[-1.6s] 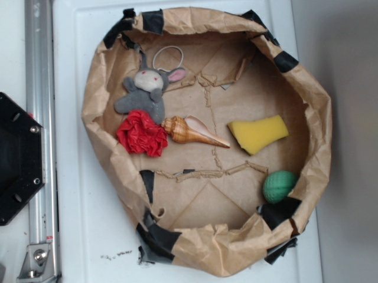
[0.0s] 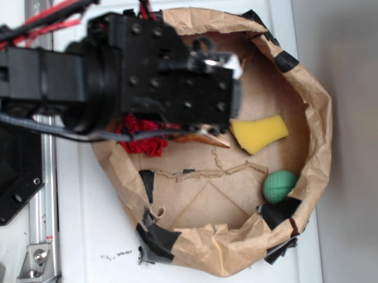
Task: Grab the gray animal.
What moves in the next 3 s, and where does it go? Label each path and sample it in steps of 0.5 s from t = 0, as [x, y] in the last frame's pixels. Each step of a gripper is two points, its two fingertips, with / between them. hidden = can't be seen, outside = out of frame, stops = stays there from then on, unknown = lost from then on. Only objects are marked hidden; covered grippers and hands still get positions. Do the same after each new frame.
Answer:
gray plush bunny: hidden hidden hidden [150, 94] [158, 93] [168, 92] [174, 91]
black robot gripper: [177, 68]/[177, 109] [169, 67]/[168, 104] [162, 67]/[159, 100] [154, 66]/[151, 95] [162, 71]/[157, 98] [173, 76]/[168, 102] [180, 80]/[174, 105]

